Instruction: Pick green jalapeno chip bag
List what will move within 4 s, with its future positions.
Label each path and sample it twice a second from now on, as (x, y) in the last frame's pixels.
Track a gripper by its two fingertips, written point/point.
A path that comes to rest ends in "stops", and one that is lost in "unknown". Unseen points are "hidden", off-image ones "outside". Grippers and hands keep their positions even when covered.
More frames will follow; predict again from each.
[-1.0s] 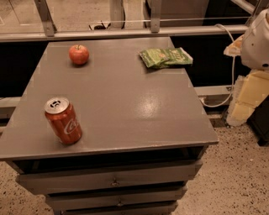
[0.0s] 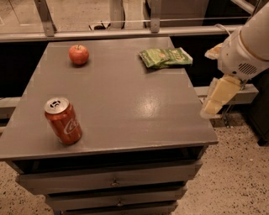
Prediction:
green jalapeno chip bag: (165, 58) (165, 58) (165, 58) (165, 58) (165, 58) (163, 59) (163, 58) (162, 56) (158, 51)
robot gripper: (204, 116)/(206, 55) (187, 100)/(194, 49) (170, 84)/(182, 43) (165, 77)/(180, 43) (159, 72)/(177, 45) (159, 65)/(167, 52) (162, 58)/(163, 55) (161, 53)/(162, 49) (160, 45)/(161, 41)

